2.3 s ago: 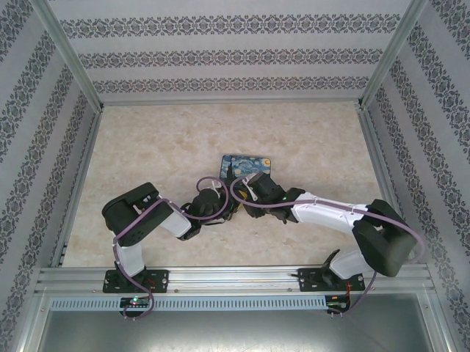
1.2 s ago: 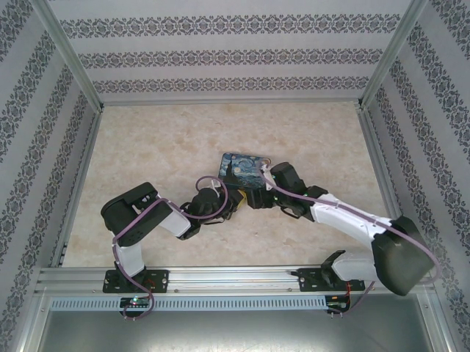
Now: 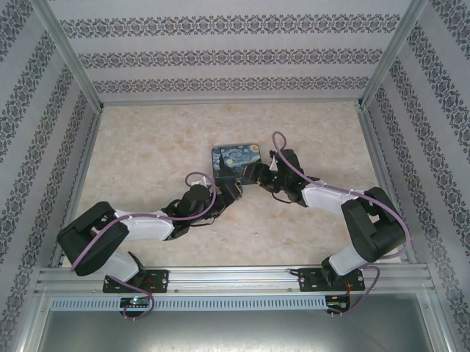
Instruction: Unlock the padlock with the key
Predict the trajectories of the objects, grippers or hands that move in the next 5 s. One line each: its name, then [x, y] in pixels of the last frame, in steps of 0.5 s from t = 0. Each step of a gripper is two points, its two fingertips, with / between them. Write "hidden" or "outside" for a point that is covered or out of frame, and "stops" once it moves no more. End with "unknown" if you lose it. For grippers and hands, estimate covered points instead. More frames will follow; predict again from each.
robot's left gripper: [229, 202]/[239, 191] [209, 172]/[225, 160] [203, 171]/[222, 164] [202, 174]/[222, 167] [202, 173]/[222, 167] [201, 173]/[221, 167] [200, 173]/[221, 167] [199, 173]/[220, 167] [194, 172]/[216, 169] [195, 175]/[217, 172] [195, 175]/[217, 172]
robot's right gripper: [245, 172]/[256, 179] [246, 182]/[254, 185] [240, 191]/[248, 193] [236, 189]/[242, 190] [240, 190]/[240, 190] [237, 189]/[247, 190] [233, 186]/[241, 187] [234, 188]/[236, 188] [239, 189]/[240, 189] [239, 189]/[243, 190] [240, 191]/[244, 192]

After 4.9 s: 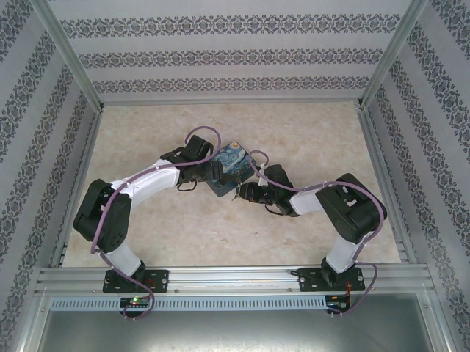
small blue padlock: [239, 189] [239, 189] [238, 188] [237, 188] [242, 189] [243, 188] [245, 183] [251, 181] [257, 196] [259, 218] [260, 218]
small keys on a ring: [236, 197] [236, 197] [236, 197] [234, 197] [236, 197] [238, 197] [241, 191] [247, 188] [253, 202] [254, 225] [257, 227]
robot's left gripper: [195, 175]/[217, 173] [195, 177]/[217, 174] [196, 177]/[218, 174] [196, 177]/[218, 175] [199, 174]/[222, 176] [200, 173]/[223, 176] [202, 172]/[225, 175] [203, 172]/[225, 175] [208, 173]/[232, 178] [205, 169]/[231, 172] [157, 155]/[186, 152]
robot's right gripper: [240, 191]/[244, 192] [240, 191]/[244, 192] [239, 190]/[243, 191] [239, 191]/[240, 191] [244, 191]/[244, 191] [245, 190]/[245, 190] [246, 187]/[246, 187] [253, 177]/[254, 177] [257, 199]/[257, 199] [260, 220]/[264, 224] [293, 177]/[308, 193]

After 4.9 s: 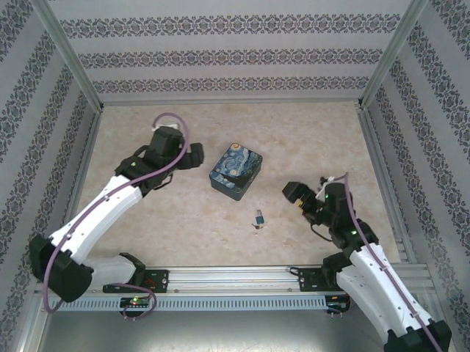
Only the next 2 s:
robot's left gripper: [169, 153]/[198, 151] [133, 160]/[162, 156] [128, 170]/[154, 167] [134, 171]/[160, 169] [136, 168]/[161, 167]
robot's right gripper: [284, 189]/[297, 204] [317, 155]/[340, 168] [317, 160]/[343, 166] [305, 167]/[330, 168] [306, 159]/[331, 160]

